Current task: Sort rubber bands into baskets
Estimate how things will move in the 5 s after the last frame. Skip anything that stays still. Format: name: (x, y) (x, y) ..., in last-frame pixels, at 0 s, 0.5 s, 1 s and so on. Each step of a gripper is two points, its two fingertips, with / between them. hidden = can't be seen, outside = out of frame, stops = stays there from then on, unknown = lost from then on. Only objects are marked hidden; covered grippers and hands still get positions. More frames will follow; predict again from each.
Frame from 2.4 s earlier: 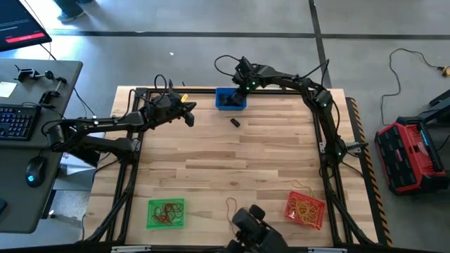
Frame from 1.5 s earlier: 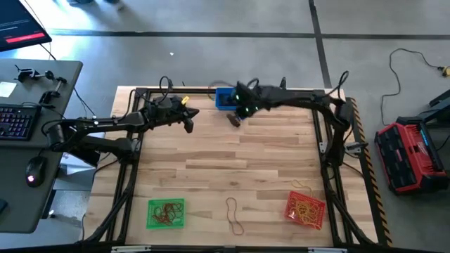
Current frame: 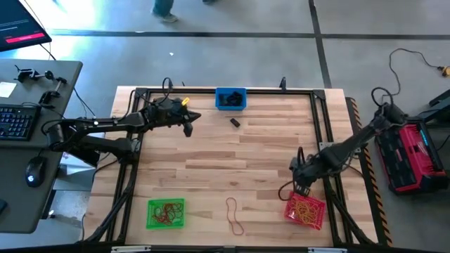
yellow rubber band: (302, 189) (302, 189) (302, 189) (303, 190) (304, 191) (304, 192) (303, 196) (301, 205) (302, 208) hidden hidden
robot's left gripper: (201, 115)/(201, 115) (204, 130)/(204, 130) stops
robot's right gripper: (299, 182)/(300, 181) (302, 188)/(302, 181) (300, 191)/(300, 189) (299, 190)/(299, 190) (297, 184)/(298, 181) (295, 181)/(296, 179) (295, 182)/(295, 182) (297, 177)/(297, 177) (309, 178)/(309, 178) (317, 192)/(317, 192) (315, 206)/(315, 206)

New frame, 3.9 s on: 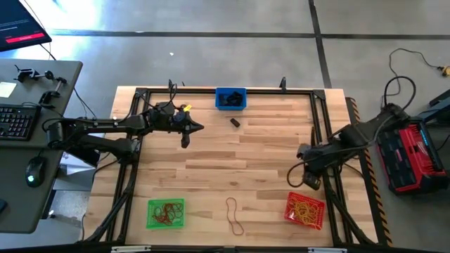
robot's left gripper: (204, 128)/(204, 128) (204, 127)/(204, 127) (204, 127)/(204, 127) (204, 127)/(204, 127) (204, 127)/(204, 127) (204, 128)/(204, 128) (205, 133)/(205, 133) (206, 155)/(206, 155) (222, 162)/(222, 162) (238, 180)/(238, 180) (238, 181)/(238, 181)
robot's right gripper: (304, 177)/(304, 177) (317, 189)/(317, 189) (316, 205)/(316, 205) (308, 212)/(308, 212) (313, 221)/(313, 221) (306, 209)/(306, 209) (301, 207)/(304, 201) (290, 193)/(290, 192) (297, 191)/(297, 191) (316, 218)/(316, 218) (309, 221)/(309, 221)

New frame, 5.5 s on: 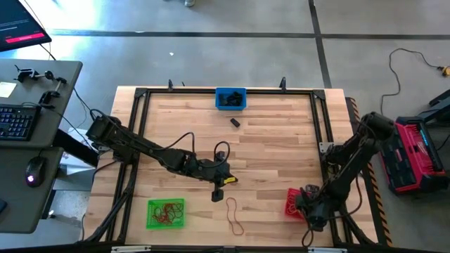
red rubber band: (234, 216) (234, 216) (234, 216) (234, 216) (234, 216) (234, 216) (234, 216) (234, 216) (234, 214) (231, 208) (215, 207)
robot's left gripper: (238, 181)/(238, 181) (236, 183)/(236, 183) (229, 195)/(229, 198) (227, 196)/(228, 200) (229, 193)/(230, 197) (231, 199)/(231, 203) (228, 198)/(228, 198) (227, 195)/(228, 197) (226, 195)/(226, 196) (226, 193)/(226, 193) (215, 188)/(215, 188)
robot's right gripper: (306, 215)/(306, 215) (309, 209)/(309, 209) (313, 208)/(313, 208) (314, 209)/(314, 209) (312, 207)/(312, 207) (312, 207)/(312, 207) (311, 207)/(311, 207) (310, 206)/(310, 206) (310, 205)/(310, 205) (309, 203)/(309, 203) (308, 199)/(308, 199)

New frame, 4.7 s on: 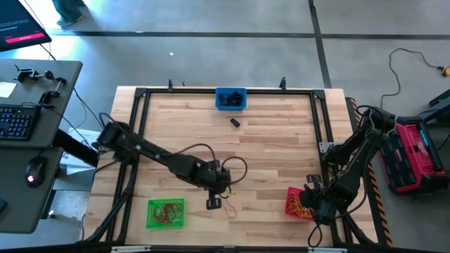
red rubber band: (229, 205) (205, 208) (182, 212) (164, 215) (167, 214) hidden hidden (169, 212) stops
robot's left gripper: (224, 189)/(224, 189) (203, 190)/(203, 190) (171, 200)/(171, 200) (158, 205)/(158, 205) (161, 209)/(161, 209) (169, 208)/(169, 208) (173, 210)/(173, 214) (193, 190)/(193, 190) (226, 147)/(226, 147) (233, 125)/(234, 129) (237, 119)/(240, 126)
robot's right gripper: (308, 202)/(308, 202) (307, 198)/(307, 198) (307, 198)/(307, 198) (307, 198)/(307, 198) (306, 198)/(306, 198) (306, 198)/(306, 198) (306, 197)/(306, 197) (301, 198)/(301, 198) (284, 174)/(284, 174) (276, 150)/(276, 150) (274, 141)/(274, 141)

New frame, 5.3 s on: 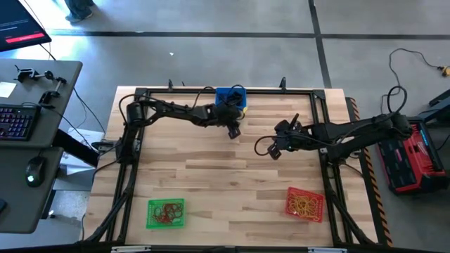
robot's left gripper: (237, 117)/(240, 123) (237, 119)/(239, 125) (240, 116)/(240, 116) (238, 124)/(239, 127) (237, 122)/(238, 129) (236, 125)/(236, 126) (233, 108)/(233, 108) (227, 97)/(227, 97) (225, 96)/(225, 96) (223, 98)/(224, 98) (227, 87)/(229, 91)

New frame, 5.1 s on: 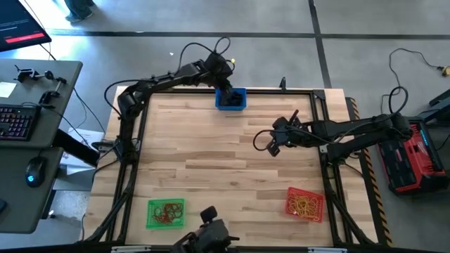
robot's left gripper: (229, 83)/(231, 87) (235, 88)/(238, 92) (240, 98)/(241, 100) (231, 113)/(231, 113) (221, 121)/(221, 121) (204, 123)/(204, 123) (185, 127)/(185, 127) (176, 132)/(176, 132) stops
robot's right gripper: (271, 133)/(271, 133) (268, 137)/(268, 137) (269, 133)/(269, 133) (265, 130)/(265, 130) (270, 130)/(270, 130) (284, 131)/(284, 131) (284, 135)/(284, 135) (284, 135)/(284, 135) (284, 134)/(284, 134) (286, 128)/(286, 128) (286, 128)/(286, 128)

